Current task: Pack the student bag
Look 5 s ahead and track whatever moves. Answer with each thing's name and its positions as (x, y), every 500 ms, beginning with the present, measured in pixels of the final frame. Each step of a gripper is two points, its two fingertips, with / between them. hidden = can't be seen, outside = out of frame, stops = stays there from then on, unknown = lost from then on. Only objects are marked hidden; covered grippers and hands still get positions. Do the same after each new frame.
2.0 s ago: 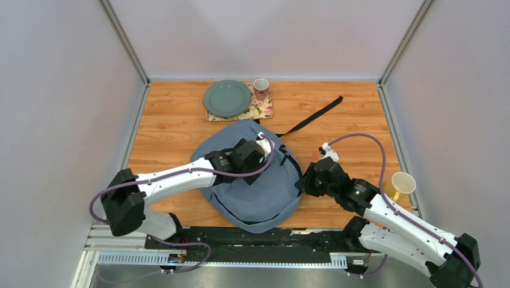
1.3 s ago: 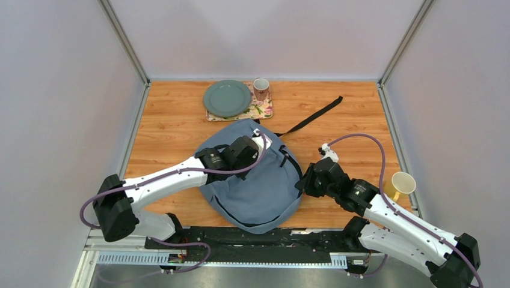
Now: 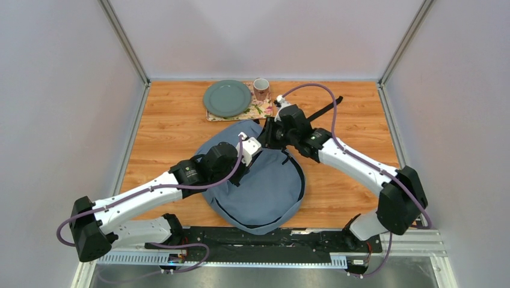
robot's left gripper: (249, 171)/(249, 171) (249, 171)/(249, 171) (249, 171)/(249, 171) (216, 152)/(234, 160) (203, 176)/(221, 179) (205, 185)/(223, 188) (209, 189)/(227, 192) (212, 193)/(229, 195) (218, 190)/(222, 190) stops
robot's right gripper: (255, 142)/(260, 142) (241, 144)/(245, 143) (248, 165)/(251, 164) (264, 143)/(273, 142) (267, 152)/(279, 150) (263, 168)/(276, 163) (261, 169)/(275, 164) (258, 172)/(271, 167) (242, 174)/(256, 166) (225, 175)/(237, 166) (213, 176)/(221, 167)

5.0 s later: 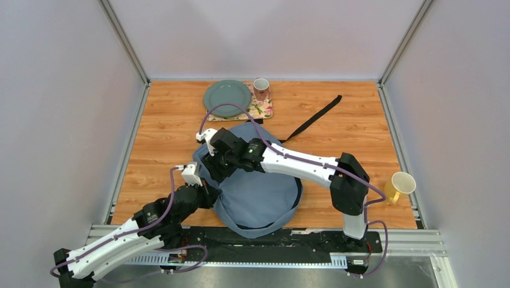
blue-grey backpack: (249, 180) (249, 180) (249, 180) (249, 180) (249, 180) (249, 180) (248, 180) (246, 180) (246, 179) (249, 176) (249, 169)
robot's left gripper: (220, 189)/(220, 189) (217, 189)/(220, 189) (208, 183)/(221, 183) (213, 182)/(226, 183) (219, 178)/(232, 182) (222, 181)/(227, 183) (224, 182)/(224, 182) (219, 183)/(219, 183) (219, 183)/(219, 183) (221, 168)/(221, 168) (216, 155)/(230, 158)
robot's right gripper: (213, 176)/(222, 167) (221, 171)/(221, 171) (228, 168)/(228, 168) (231, 165)/(231, 165) (231, 165)/(231, 165) (231, 165)/(231, 165) (234, 163)/(234, 163) (257, 150)/(257, 150) (276, 149)/(276, 149) (300, 145)/(300, 145) (292, 151)/(307, 152)

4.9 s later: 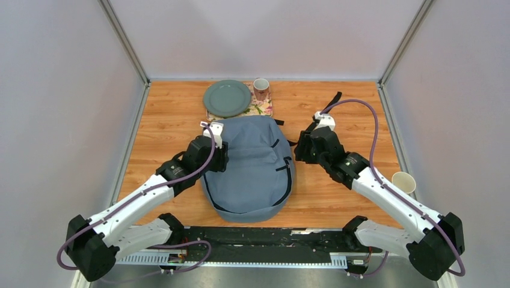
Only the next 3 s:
robot's left gripper: (218, 156)/(228, 158) (200, 165)/(218, 167) (215, 178)/(231, 182) (216, 166)/(232, 170) (202, 156)/(222, 160) (199, 148)/(219, 149) (195, 148)/(215, 149)
robot's right gripper: (295, 150)/(307, 151) (280, 168)/(295, 168) (292, 173)/(292, 173) (294, 167)/(310, 169) (307, 142)/(324, 147) (319, 134)/(338, 143) (318, 113)/(337, 124)

